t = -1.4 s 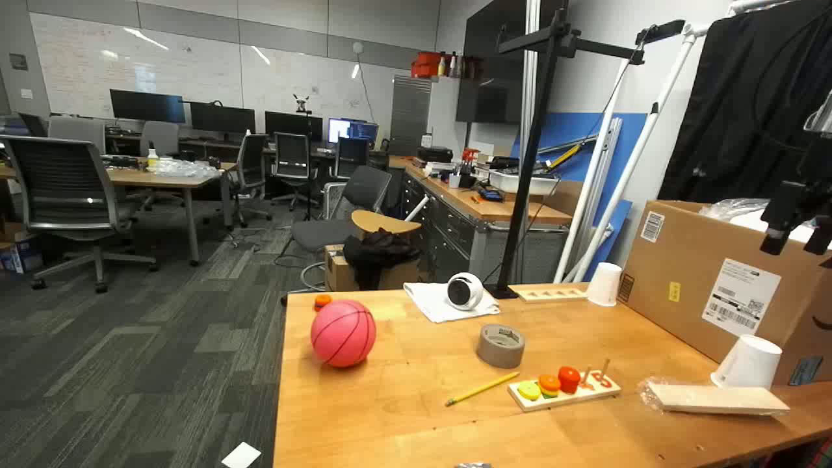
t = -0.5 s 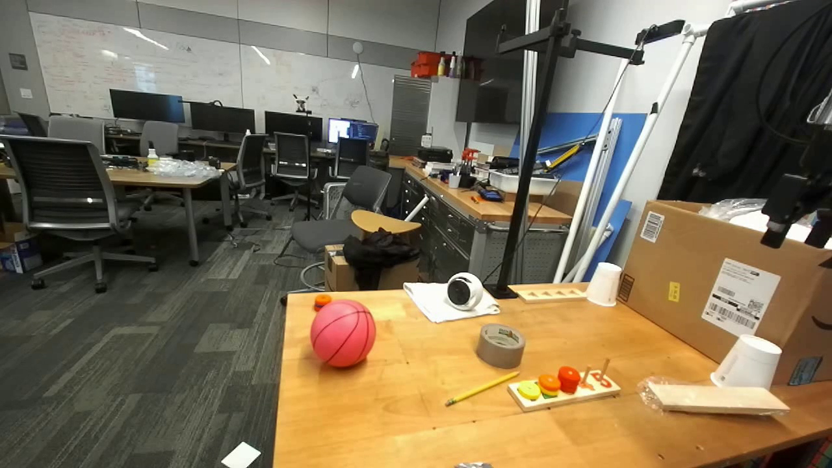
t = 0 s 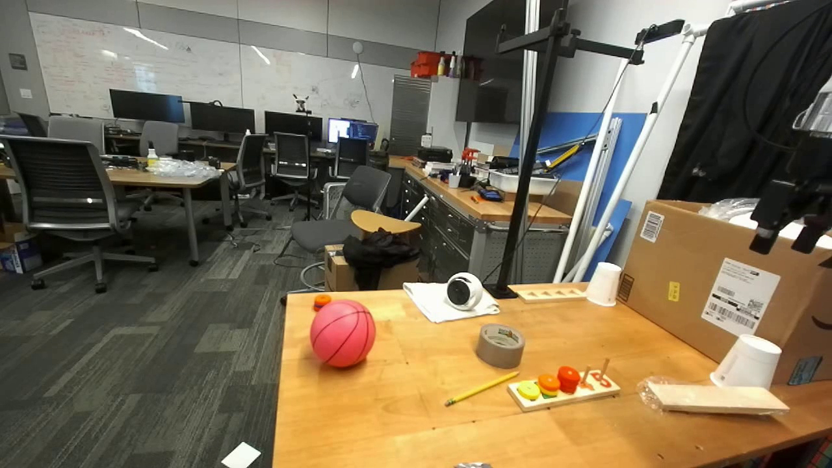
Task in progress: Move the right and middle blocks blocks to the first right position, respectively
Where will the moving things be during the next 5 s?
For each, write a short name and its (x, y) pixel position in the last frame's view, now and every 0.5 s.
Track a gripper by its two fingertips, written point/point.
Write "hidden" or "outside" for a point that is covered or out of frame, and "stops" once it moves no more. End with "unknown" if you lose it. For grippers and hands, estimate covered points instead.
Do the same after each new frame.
gripper: (802, 250)/(763, 252) (707, 264)/(676, 269) (620, 293)/(596, 307) (568, 325)/(562, 346) (554, 334)/(570, 361) (554, 345)/(585, 374) (558, 350)/(597, 379) (551, 346)/(589, 375) (555, 353)/(592, 382) stops

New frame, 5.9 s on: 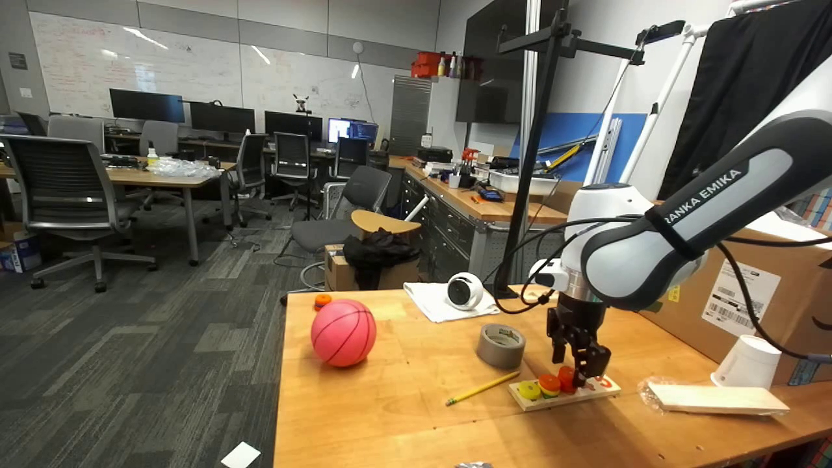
red ring block: (569, 374) (573, 370) (576, 361) (581, 345) (585, 330) (606, 323) (620, 328) (623, 333) (621, 334) (619, 336) (616, 339)
red ring block: (568, 381) (572, 376) (576, 367) (580, 352) (584, 337) (605, 330) (619, 335) (622, 340) (619, 340) stops
gripper: (557, 362)/(578, 385) (568, 367)/(581, 381) (572, 360)/(584, 375) (572, 350)/(584, 363) (581, 328)/(592, 341) (603, 320)/(613, 333) (620, 325)/(629, 337) (619, 334)/(628, 347) (612, 330)/(620, 343) (618, 335)/(625, 348) (616, 338)/(622, 351)

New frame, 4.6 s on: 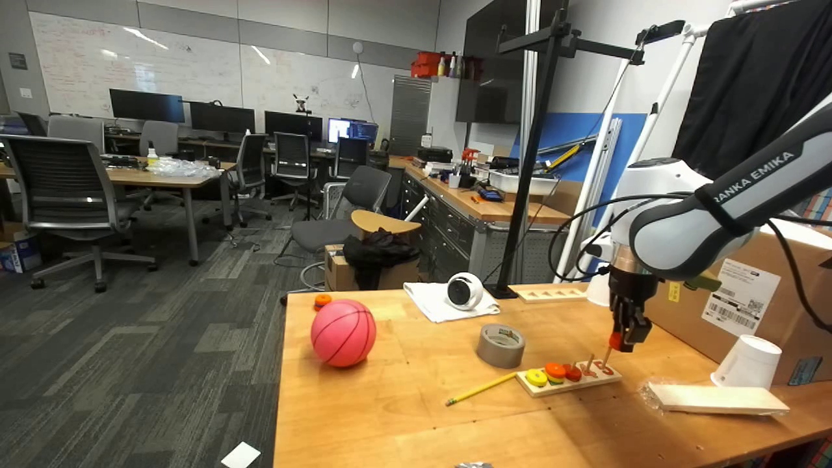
red ring block: (620, 338) (615, 339) (612, 339) (610, 339) (610, 338) (611, 339) (611, 341) (611, 343) (609, 353) (606, 368) (614, 389)
gripper: (619, 336)/(626, 350) (614, 337)/(620, 350) (612, 339)/(618, 352) (610, 338)/(616, 351) (609, 336)/(614, 349) (610, 336)/(615, 349) (611, 337)/(616, 350) (612, 342)/(616, 354) (612, 343)/(615, 355) (612, 343)/(616, 358) (612, 340)/(620, 367)

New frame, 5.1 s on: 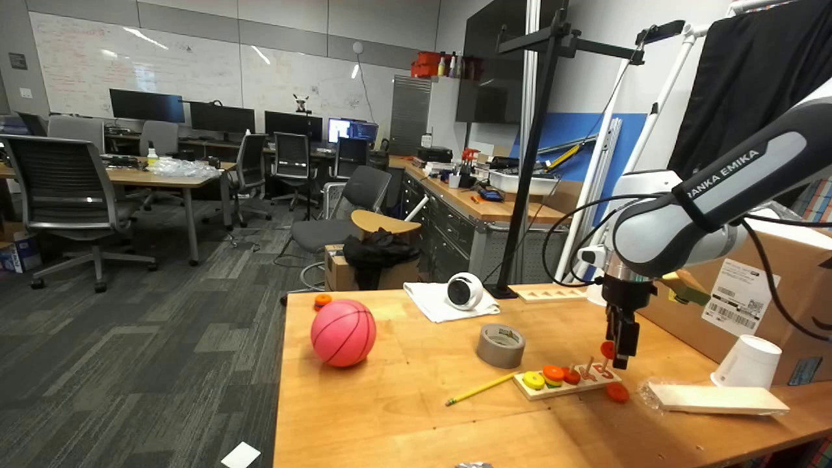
red ring block: (611, 350) (611, 350) (611, 350) (611, 350) (611, 350) (611, 350) (611, 350) (611, 350) (610, 352) (602, 369) (602, 371)
gripper: (612, 341)/(620, 367) (610, 340)/(618, 366) (605, 319)/(614, 346) (608, 322)/(612, 336) (616, 332)/(617, 337) (619, 343)/(621, 349) (616, 345)/(618, 350) (615, 344)/(617, 350) stops

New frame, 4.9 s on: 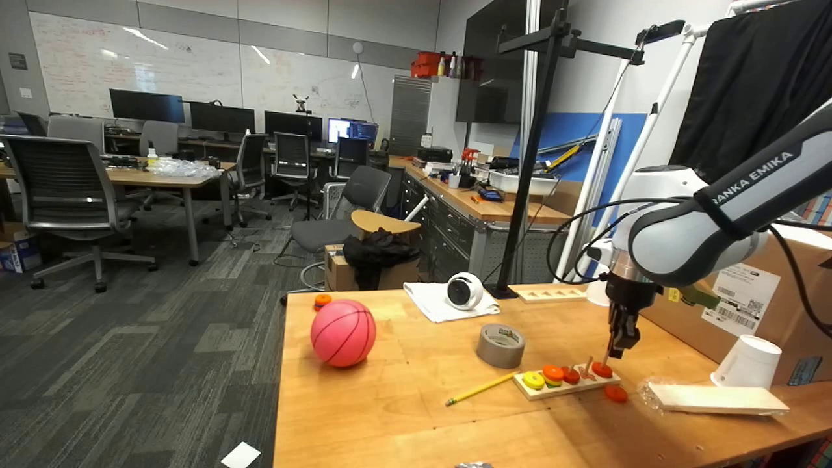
gripper: (613, 351)/(615, 357) (617, 352)/(619, 358) (632, 359)/(634, 365) (629, 365)/(632, 374) (627, 370)/(635, 394) (624, 358)/(622, 380) (644, 356)/(628, 380) (646, 372)/(622, 392) (633, 372)/(602, 386) (635, 373)/(605, 387) (633, 380)/(604, 394)

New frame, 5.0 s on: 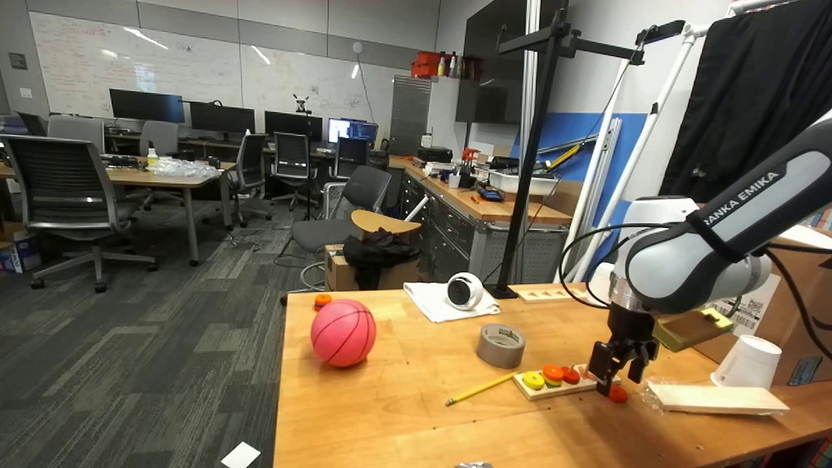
red ring block: (616, 393) (616, 393) (616, 392) (616, 392) (617, 389) (618, 383) (620, 368) (613, 345) (607, 336) (606, 341) (606, 347)
gripper: (633, 380)/(604, 394) (631, 391)/(605, 403) (627, 393)/(602, 406) (620, 388)/(600, 398) (618, 386)/(604, 392) (619, 382)/(606, 388) (621, 362)/(609, 370) (615, 337)/(605, 345) (604, 327)/(594, 336) (606, 335)/(595, 344) (606, 345)/(595, 353)

